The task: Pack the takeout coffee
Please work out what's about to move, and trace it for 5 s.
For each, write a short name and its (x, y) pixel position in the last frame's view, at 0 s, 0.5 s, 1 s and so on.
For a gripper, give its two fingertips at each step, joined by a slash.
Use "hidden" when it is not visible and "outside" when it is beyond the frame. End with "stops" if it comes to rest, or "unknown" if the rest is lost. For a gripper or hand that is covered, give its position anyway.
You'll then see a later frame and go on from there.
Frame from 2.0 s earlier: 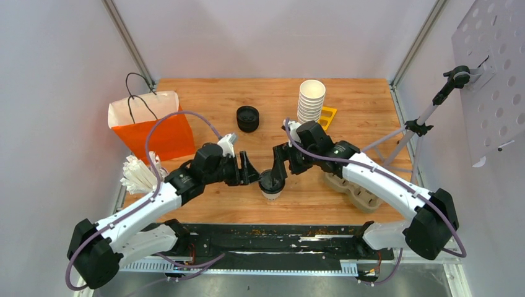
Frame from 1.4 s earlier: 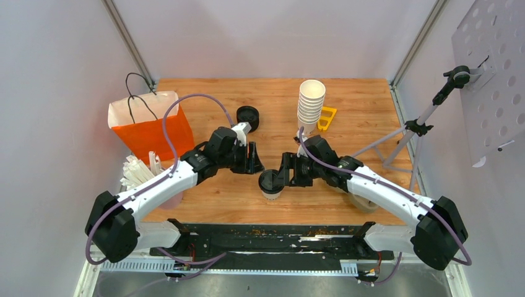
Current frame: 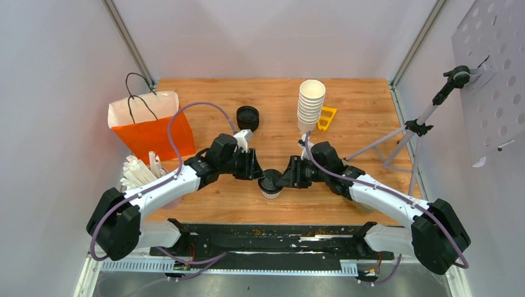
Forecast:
white cup with black lid: (272, 185) (272, 185) (272, 185) (272, 185) (272, 185) (272, 185) (272, 184) (273, 183) (296, 169) (315, 157) (316, 156)
robot's left gripper: (257, 174)/(264, 175) (259, 174)/(265, 175) (261, 175)/(267, 176) (262, 175)/(268, 176) (254, 144)/(269, 149) (211, 141)/(233, 151) (201, 151)/(223, 162) (200, 152)/(222, 163) (202, 154)/(224, 164) (203, 153)/(225, 164) (208, 154)/(229, 166)
robot's right gripper: (276, 185)/(282, 185) (277, 184)/(284, 185) (282, 173)/(290, 172) (281, 175)/(288, 174) (279, 169)/(298, 165) (262, 178)/(284, 166) (261, 185)/(283, 171) (263, 186)/(282, 172) (277, 174)/(297, 163) (306, 152)/(328, 147) (305, 145)/(330, 139)

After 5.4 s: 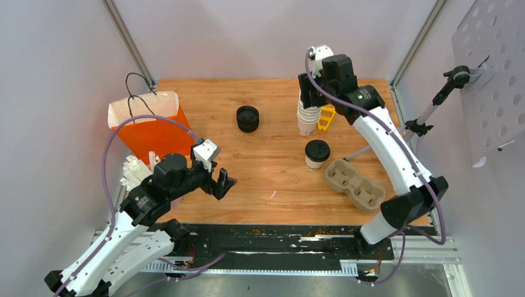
white paper cup: hidden (312, 93) (312, 93) (312, 93) (314, 87) (302, 109) (278, 160) (264, 186) stops
robot's left gripper: (218, 164)/(236, 180) (220, 166)/(237, 182) (220, 167)/(237, 183) (219, 166)/(236, 182) (218, 166)/(236, 181) (212, 163)/(232, 177) (191, 145)/(216, 154) (202, 149)/(227, 156) (217, 123)/(238, 126) (226, 117)/(240, 118) (230, 112)/(240, 111)
robot's right gripper: (303, 98)/(318, 93) (297, 92)/(306, 87) (301, 92)/(306, 89) (304, 90)/(305, 90) (309, 79)/(311, 78) (305, 93)/(306, 92) (277, 163)/(278, 161) (270, 172)/(272, 167) (276, 168)/(294, 149) stops

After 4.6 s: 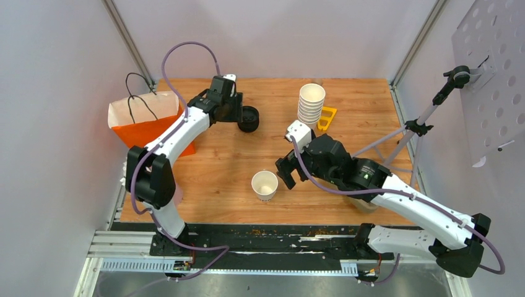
black plastic lid: (248, 115) (248, 115) (248, 112) (249, 110) (249, 107) (253, 119) (258, 133) (260, 139) (259, 137) (259, 137) (264, 136)
robot's left gripper: (226, 117)/(240, 117) (231, 112)/(240, 111) (232, 114)/(237, 114) (237, 110)/(237, 110) (238, 105)/(238, 105) (240, 114)/(240, 114) (249, 137)/(249, 137) (256, 137)/(256, 137) stops
robot's right gripper: (278, 173)/(298, 153) (276, 171)/(297, 152) (275, 173)/(295, 153) (274, 174)/(294, 154) (276, 172)/(297, 154) (278, 171)/(296, 149) (272, 166)/(290, 138) (258, 155)/(276, 124) (251, 156)/(268, 124) (250, 153)/(268, 122) (251, 150)/(267, 123)

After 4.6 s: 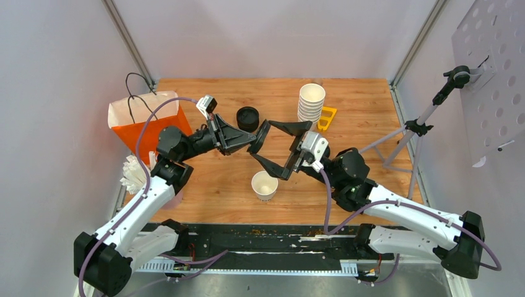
black plastic lid: (259, 137) (264, 136) (268, 135) hidden hidden hidden (266, 182) (265, 183) stops
robot's left gripper: (256, 136)/(256, 136) (256, 136)/(256, 136) (241, 135)/(250, 129) (188, 131)/(209, 131) (173, 134)/(196, 135) (167, 137)/(191, 137) (167, 137)/(191, 138) (169, 138)/(193, 138) (169, 138)/(193, 139) (171, 139)/(195, 140) (197, 143)/(217, 146)
robot's right gripper: (251, 152)/(268, 122) (251, 150)/(267, 123) (265, 145)/(283, 125) (268, 156)/(287, 142) (261, 178)/(279, 163) (260, 185)/(277, 170) (260, 188)/(277, 173) (259, 188)/(276, 174) (258, 190)/(274, 176) (255, 191)/(272, 177) (264, 180)/(279, 171)

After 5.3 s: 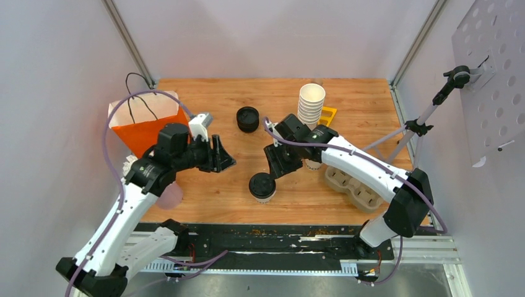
robot's left gripper: (225, 160)/(235, 161) (239, 177)/(246, 178) (245, 180)/(249, 180) (246, 181)/(249, 181) (245, 180)/(251, 181) (250, 181)/(255, 181) stops

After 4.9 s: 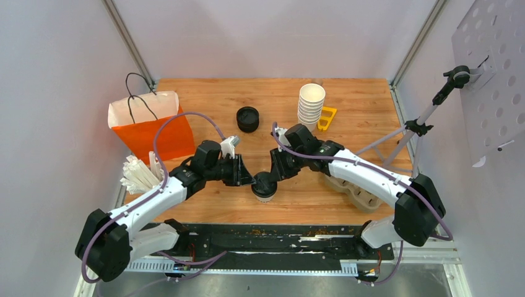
robot's left gripper: (251, 181)/(255, 182) (251, 186)/(256, 185) (247, 177)/(254, 176) (243, 171)/(251, 171) (245, 178)/(251, 178) (247, 179)/(250, 179) (247, 184)/(253, 183) (244, 168)/(252, 168) (249, 170)/(255, 170) stops
robot's right gripper: (270, 180)/(274, 179) (262, 173)/(269, 169) (265, 176)/(275, 171) (265, 175)/(273, 171) (264, 180)/(272, 177) (264, 180)/(270, 177) (262, 176)/(271, 170) (264, 174)/(269, 171) (259, 182)/(263, 181) stops

